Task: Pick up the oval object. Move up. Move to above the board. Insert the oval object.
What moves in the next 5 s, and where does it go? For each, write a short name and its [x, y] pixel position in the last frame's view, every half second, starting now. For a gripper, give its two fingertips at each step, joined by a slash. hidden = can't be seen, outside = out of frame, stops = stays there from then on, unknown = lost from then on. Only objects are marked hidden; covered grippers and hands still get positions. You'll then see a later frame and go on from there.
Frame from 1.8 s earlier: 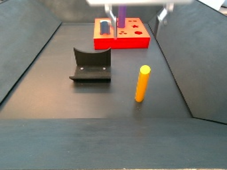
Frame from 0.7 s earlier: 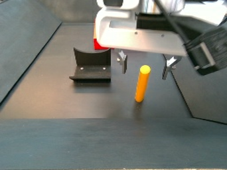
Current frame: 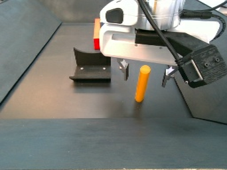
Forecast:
orange oval peg: [143, 83] [143, 84] [143, 84] [143, 83] [144, 79] [146, 68] [151, 49] [158, 26] [157, 11] [150, 6] hidden
gripper: [128, 79]/[161, 84] [128, 80]/[160, 85] [136, 84]/[150, 86] [135, 82]/[149, 85] [136, 80]/[149, 82] [137, 69]/[152, 71] [142, 51]/[159, 53] [148, 25]/[167, 27] outside/[175, 1] outside outside

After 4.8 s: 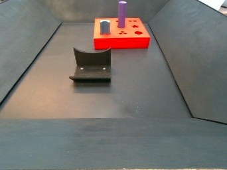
gripper: outside outside outside outside outside outside outside outside outside [117, 1]/[117, 4] [119, 7]/[119, 10]

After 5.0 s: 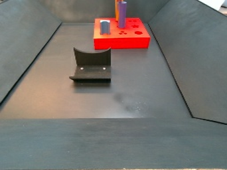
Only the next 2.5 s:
gripper: [119, 7]/[119, 10] [120, 8]/[121, 11] [119, 9]/[120, 12] [119, 12]/[119, 15] stops

